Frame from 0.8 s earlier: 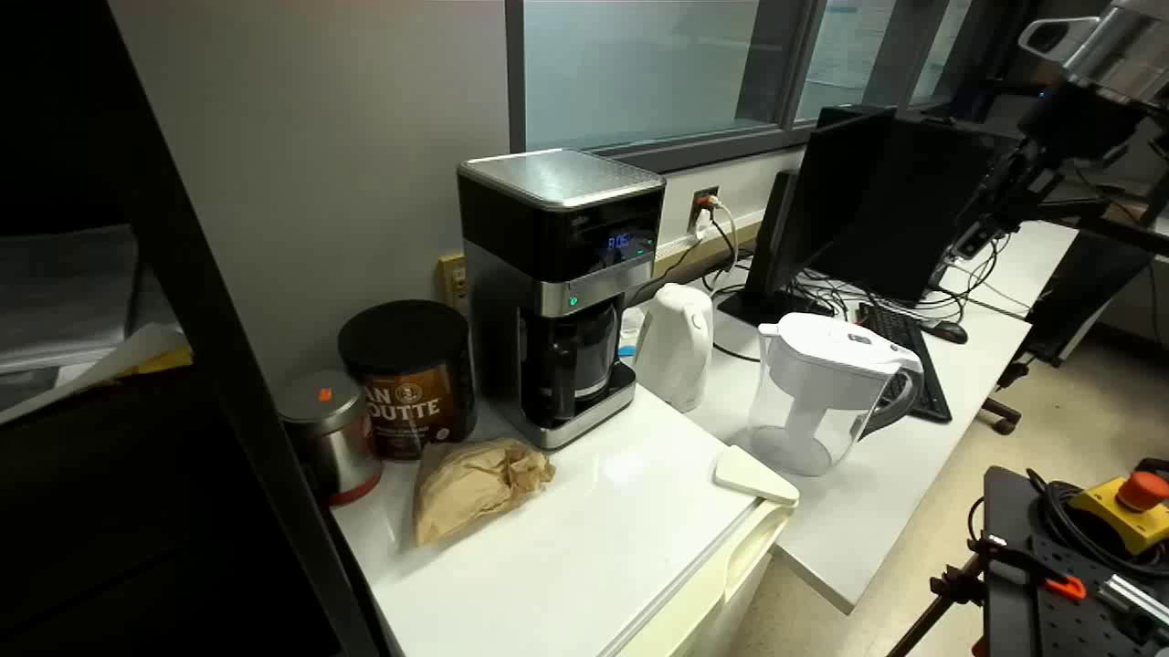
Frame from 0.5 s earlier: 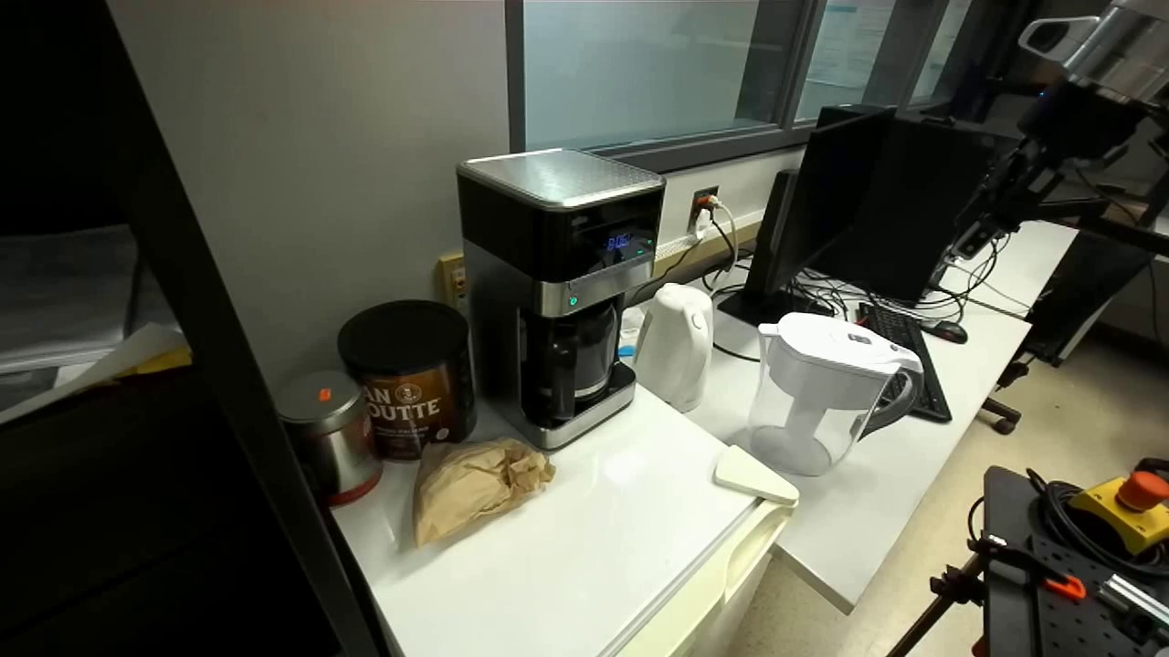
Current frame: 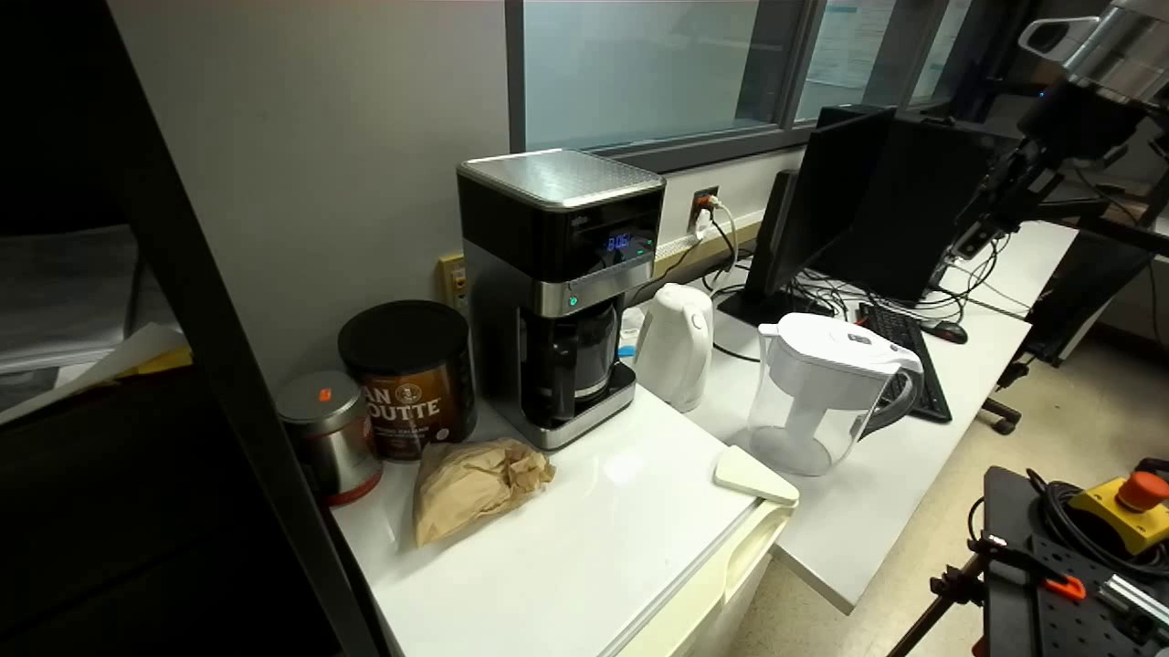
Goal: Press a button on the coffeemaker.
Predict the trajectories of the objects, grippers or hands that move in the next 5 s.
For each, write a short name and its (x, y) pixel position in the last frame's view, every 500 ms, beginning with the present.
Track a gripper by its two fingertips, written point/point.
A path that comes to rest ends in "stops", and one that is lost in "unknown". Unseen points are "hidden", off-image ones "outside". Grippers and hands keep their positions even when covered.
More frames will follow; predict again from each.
black two-finger robot gripper: (953, 257)/(946, 254) (952, 257)/(944, 254) (917, 263)/(910, 258) (881, 268)/(873, 263) (844, 274)/(837, 268) (793, 266)/(785, 260) (740, 263)/(733, 258) (694, 266)/(687, 261) (664, 267)/(659, 261) (658, 269)/(653, 264) (652, 272)/(647, 266)

